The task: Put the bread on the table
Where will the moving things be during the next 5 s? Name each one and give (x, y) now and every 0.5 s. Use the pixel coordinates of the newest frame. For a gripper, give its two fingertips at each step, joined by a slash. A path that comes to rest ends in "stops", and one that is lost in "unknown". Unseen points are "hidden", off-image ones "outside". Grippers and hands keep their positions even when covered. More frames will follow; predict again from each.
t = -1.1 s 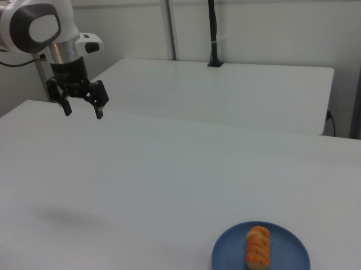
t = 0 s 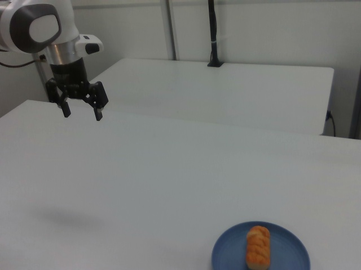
golden bread loaf: (258, 248) (258, 248) (258, 248) (258, 248) (258, 248) (258, 248) (258, 248) (258, 248) (257, 246) (257, 238) (218, 203)
gripper: (100, 119)/(71, 117) (113, 128)/(80, 129) (147, 140)/(111, 143) (206, 152)/(169, 156) (251, 183)/(214, 186) (269, 211)/(232, 212) (278, 234)/(242, 234) (279, 245)/(244, 245) (270, 252)/(253, 252) (269, 248)/(260, 249) (248, 211)/(238, 211)

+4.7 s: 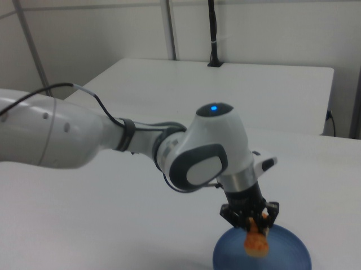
golden bread loaf: (257, 235) (196, 186) (135, 138) (87, 123) (48, 124) (45, 134) (52, 140) (56, 143) (57, 143) stops
gripper: (268, 241)/(258, 241) (228, 185)/(219, 186) (151, 134)/(143, 134) (86, 125)/(79, 125) (55, 125)/(49, 124) (50, 134)/(44, 133) (59, 145)/(53, 144) (66, 142)/(49, 141) (70, 127)/(50, 124) (68, 118)/(49, 115) (66, 111)/(48, 103)

